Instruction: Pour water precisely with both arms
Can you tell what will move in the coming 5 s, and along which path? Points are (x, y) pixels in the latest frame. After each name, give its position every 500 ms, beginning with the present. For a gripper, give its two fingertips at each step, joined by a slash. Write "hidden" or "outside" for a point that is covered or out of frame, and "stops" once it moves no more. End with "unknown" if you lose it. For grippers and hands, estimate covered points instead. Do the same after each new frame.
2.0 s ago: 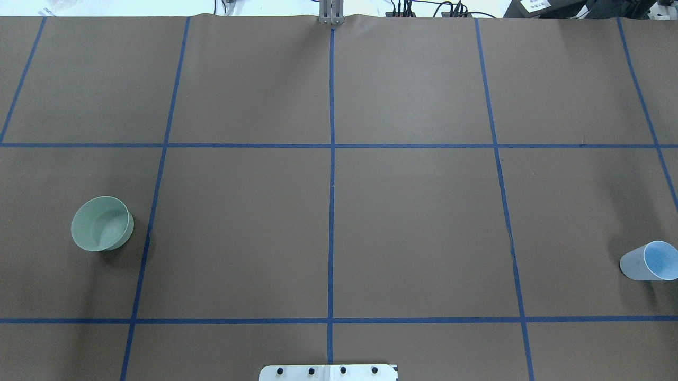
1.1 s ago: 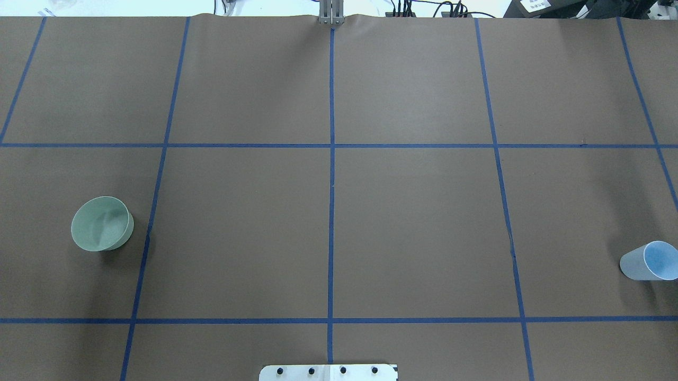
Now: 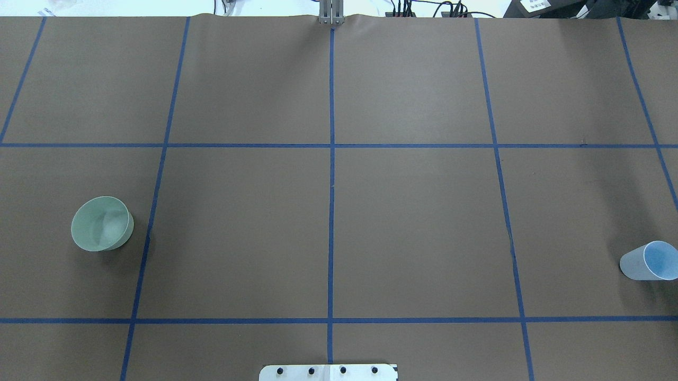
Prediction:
pale green bowl: (103, 223) (103, 223) (103, 223) (103, 223) (103, 223) (103, 223) (106, 222) (120, 218) (171, 201) (248, 183) (288, 188)
robot's left gripper: outside outside outside outside (16, 209)/(51, 214) (56, 220)/(89, 225) (80, 219)/(93, 221) (99, 217)/(100, 217) (148, 192)/(149, 193) (239, 179)/(240, 179) (294, 182)/(295, 182)

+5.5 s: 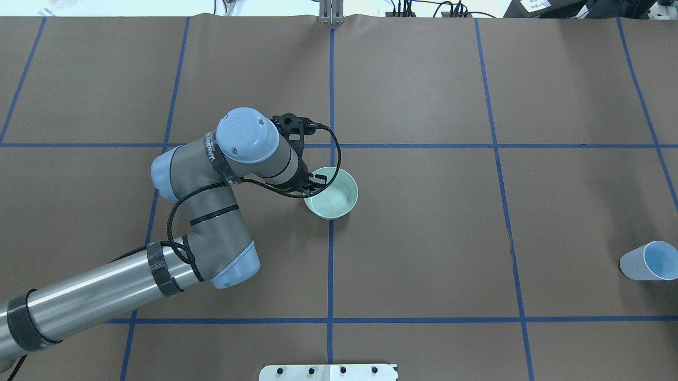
robot's left gripper: (307, 190)/(308, 191) (294, 178)/(320, 181) (232, 131)/(272, 137) (99, 99)/(138, 115) outside outside outside outside stops
robot's right gripper: outside outside (677, 121)/outside (638, 122)/(676, 120) (577, 151)/(621, 157) (591, 191)/(640, 202) (593, 213)/(645, 220) (613, 232)/(662, 225) (627, 252)/(667, 240) (629, 258)/(654, 250) (634, 266)/(655, 259)

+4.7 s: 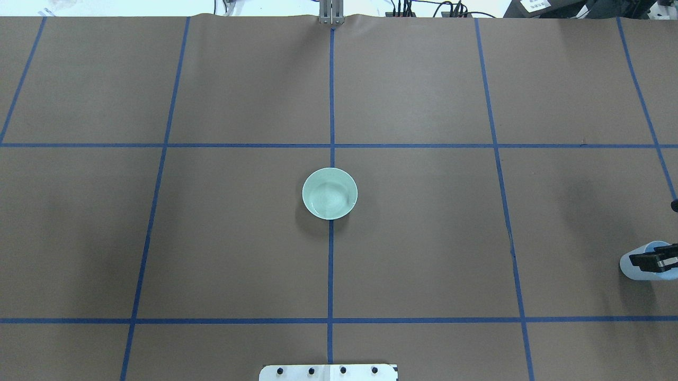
light blue cup: (649, 260) (650, 260) (651, 257) (622, 227) (594, 197) (535, 177) (467, 159) (404, 147) (358, 157) (329, 165) (315, 171)
robot's right gripper: (630, 261)/(653, 253) (636, 266)/(652, 261) (640, 265)/(641, 265) (628, 253)/(629, 252) (589, 208)/(590, 208) (519, 161)/(520, 160) (446, 146)/(447, 146) (384, 143)/(385, 143) (338, 154)/(339, 154) (317, 152)/(318, 152) (308, 158)/(308, 159)

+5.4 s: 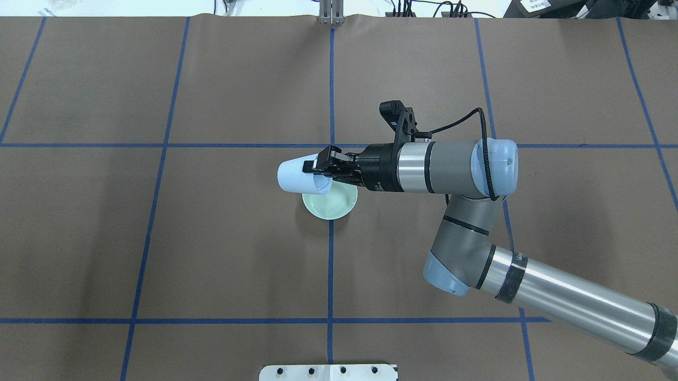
light blue cup: (304, 176) (306, 178) (309, 181) (312, 183) (324, 183) (362, 175) (419, 167) (484, 171) (548, 175) (591, 179) (593, 180)
robot's right gripper: (302, 167)/(303, 168) (303, 173)/(304, 173) (304, 174)/(305, 174) (308, 176)/(309, 176) (312, 175)/(313, 176) (348, 167)/(350, 167) (404, 154)/(405, 155) (472, 157)/(473, 157) (538, 168)/(539, 168) (582, 178)/(583, 178) (589, 178)/(596, 177)

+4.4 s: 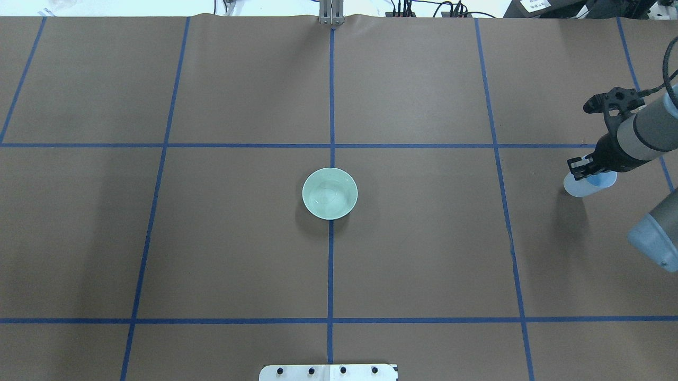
robot's left gripper: outside outside outside outside outside outside (31, 111)/(72, 114) (123, 143)/(165, 148) (206, 192)/(249, 188) (272, 202)/(312, 196) (285, 201)/(314, 197)
robot's right gripper: (573, 177)/(574, 177) (591, 178)/(594, 178) (579, 176)/(599, 171) (571, 147)/(611, 140) (625, 124)/(667, 113) outside outside outside outside stops

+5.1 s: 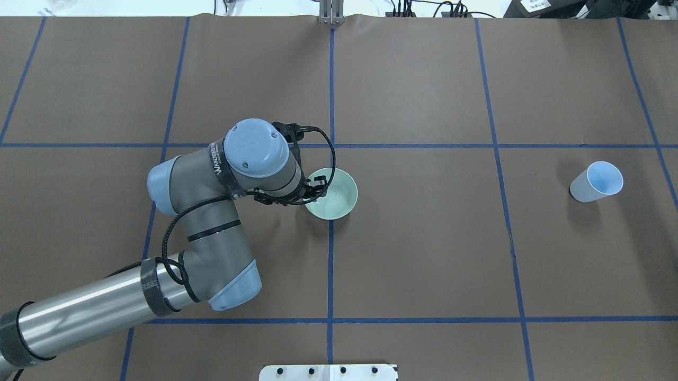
pale green bowl: (329, 194) (333, 192) (336, 189) (315, 186) (229, 180) (141, 181) (94, 188) (84, 191) (74, 195) stops
robot's left gripper: (287, 201)/(314, 197) (294, 199)/(314, 197) (309, 196)/(310, 196) (295, 186)/(296, 186) (206, 179)/(206, 179) (108, 166)/(108, 166) (68, 181)/(68, 181) (51, 185)/(51, 185) (46, 186)/(46, 186) (27, 174)/(47, 183) outside

